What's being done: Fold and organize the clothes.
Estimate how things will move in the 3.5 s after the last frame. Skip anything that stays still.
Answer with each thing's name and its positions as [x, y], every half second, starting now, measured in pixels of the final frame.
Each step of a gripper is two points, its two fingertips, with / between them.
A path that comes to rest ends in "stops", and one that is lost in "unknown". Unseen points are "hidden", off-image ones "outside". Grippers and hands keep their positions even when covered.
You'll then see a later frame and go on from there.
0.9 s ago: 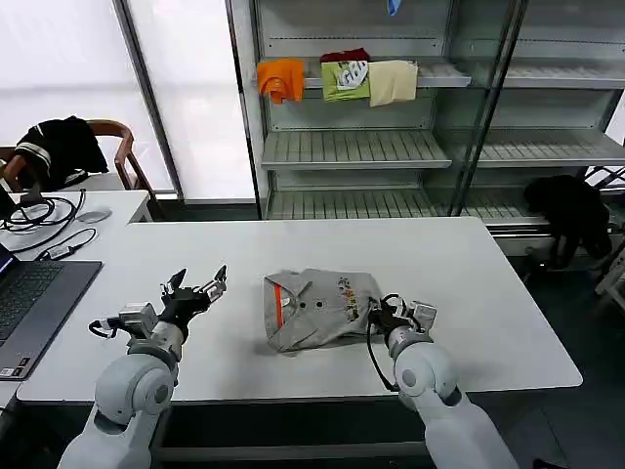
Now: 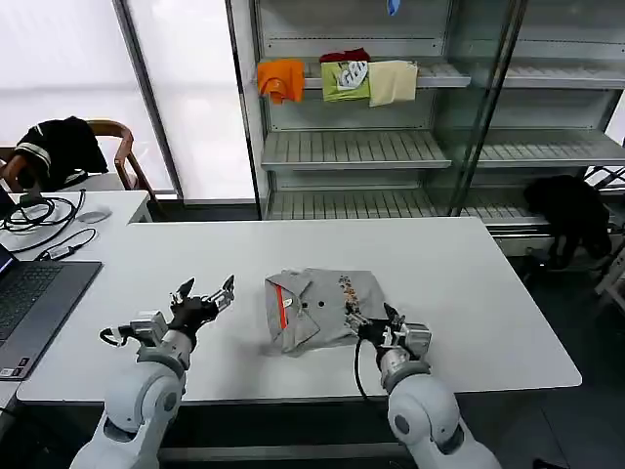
robot's left gripper: [198, 277]/[232, 274] [200, 280]/[234, 277] [199, 280]/[232, 277] [195, 281]/[229, 278] [178, 278]/[214, 274] [162, 274]/[200, 269] [164, 275]/[202, 270] [165, 278]/[203, 274]
robot's right gripper: [348, 297]/[381, 297] [347, 312]/[380, 314] [358, 323]/[391, 328] [361, 305]/[395, 310] [362, 268]/[399, 268] [409, 266]/[448, 267] [431, 279]/[470, 282] [435, 285]/[475, 288]

